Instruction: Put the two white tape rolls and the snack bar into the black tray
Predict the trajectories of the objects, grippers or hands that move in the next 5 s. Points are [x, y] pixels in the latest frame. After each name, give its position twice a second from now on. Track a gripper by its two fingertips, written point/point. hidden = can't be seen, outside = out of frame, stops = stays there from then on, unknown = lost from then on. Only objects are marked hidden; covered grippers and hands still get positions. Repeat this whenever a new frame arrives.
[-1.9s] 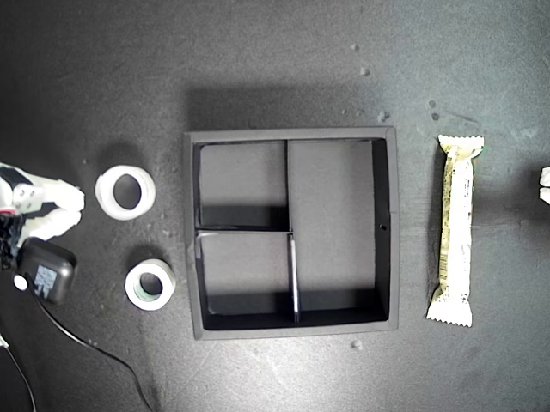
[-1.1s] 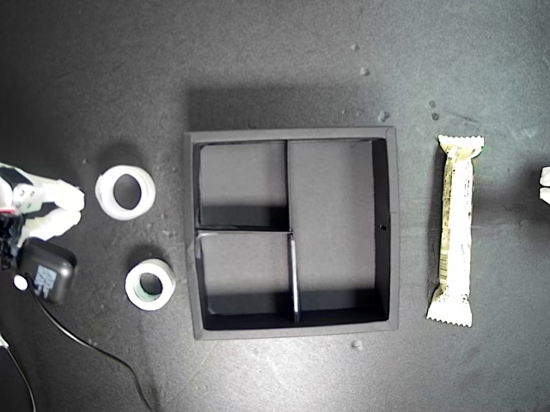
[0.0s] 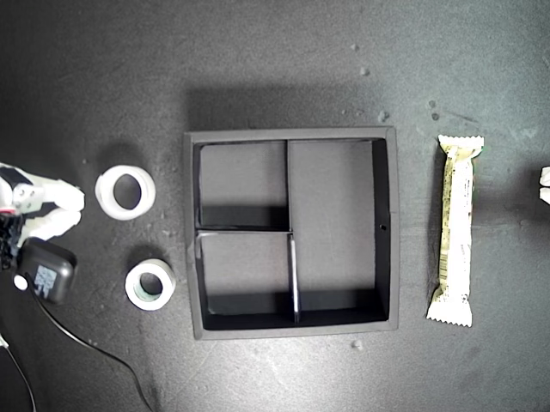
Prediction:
large white tape roll: [125, 192] [125, 192] [133, 191] [131, 192] [129, 192] [129, 192] [129, 192] [130, 190] [131, 187] [136, 186] [183, 185]
yellow-green snack bar: [456, 230] [456, 230] [456, 230] [456, 230] [456, 230] [456, 230] [456, 230] [463, 230] [469, 231] [480, 233] [450, 235]
robot's left gripper: [70, 211]/[70, 211] [74, 208]/[74, 208] [127, 216]/[127, 216] [125, 225]/[132, 202] [109, 230]/[118, 206] [111, 219]/[124, 197] [107, 222]/[120, 202] [120, 203]/[122, 199] [111, 205]/[112, 203] [135, 210]/[136, 207] [187, 208]/[188, 206]
robot's right gripper: [544, 195]/[544, 193] [539, 169]/[539, 169] [518, 128]/[518, 128] [513, 150]/[516, 138] [528, 175]/[532, 158] [525, 207]/[525, 185] [485, 243]/[474, 223] [479, 260]/[463, 241] [468, 247]/[453, 231] [475, 247]/[469, 240] [431, 260]/[426, 254]

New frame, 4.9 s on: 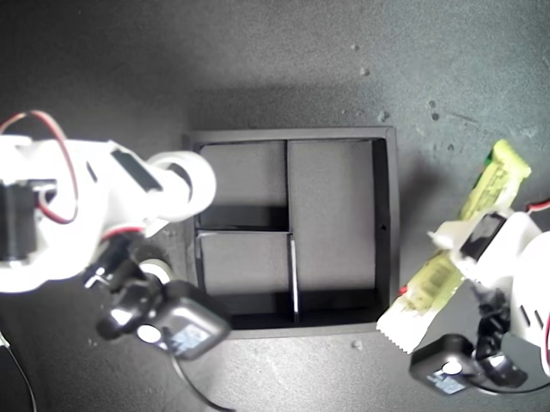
large white tape roll: [180, 185] [194, 185] [218, 185] [242, 185] [247, 186] [240, 188] [239, 190] stops
small white tape roll: [150, 284] [150, 284] [150, 284] [150, 284] [150, 284] [150, 284] [150, 284] [150, 284] [150, 284] [135, 283] [151, 280]
yellow-green snack bar: [458, 246] [420, 188] [397, 228] [373, 267] [357, 274] [345, 258] [339, 247] [336, 240] stops
robot's left gripper: [173, 208]/[175, 206] [184, 208]/[186, 206] [181, 207]/[182, 205] [224, 198]/[226, 196] [246, 208]/[247, 206] [205, 207]/[218, 185] [135, 231]/[152, 197] [134, 335]/[151, 311] [138, 327]/[151, 304] [140, 300]/[142, 296] [139, 312]/[140, 309]
robot's right gripper: [447, 258]/[441, 251] [410, 199]/[406, 187] [400, 207]/[396, 201] [364, 293]/[358, 292] [348, 295]/[342, 295] [363, 285]/[336, 283] [437, 261]/[406, 256] outside outside [539, 224]/[539, 223] [517, 183]/[517, 183]

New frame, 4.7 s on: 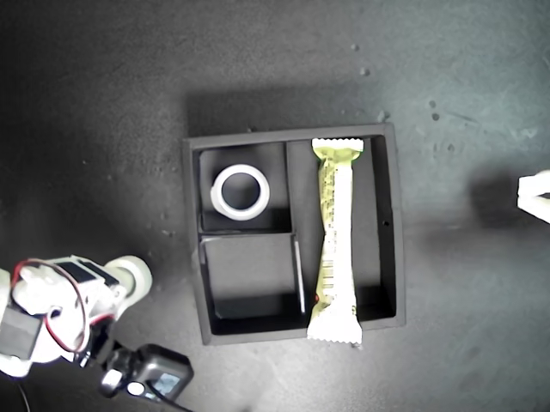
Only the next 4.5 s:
small white tape roll: [125, 282] [168, 279] [211, 276] [253, 273] stops
robot's left gripper: [131, 295]/[132, 293] [191, 314]/[193, 312] [239, 303]/[241, 301] [227, 313]/[245, 287] [219, 337]/[250, 301] [76, 282]/[76, 281] [86, 239]/[86, 238] [89, 233]/[89, 233] [70, 223]/[70, 222] [68, 222]/[68, 222]
robot's right gripper: [521, 205]/[521, 205] [522, 186]/[522, 186] [535, 202]/[535, 201] [537, 200]/[537, 200] [538, 201]/[538, 200] [543, 198]/[544, 187] stops

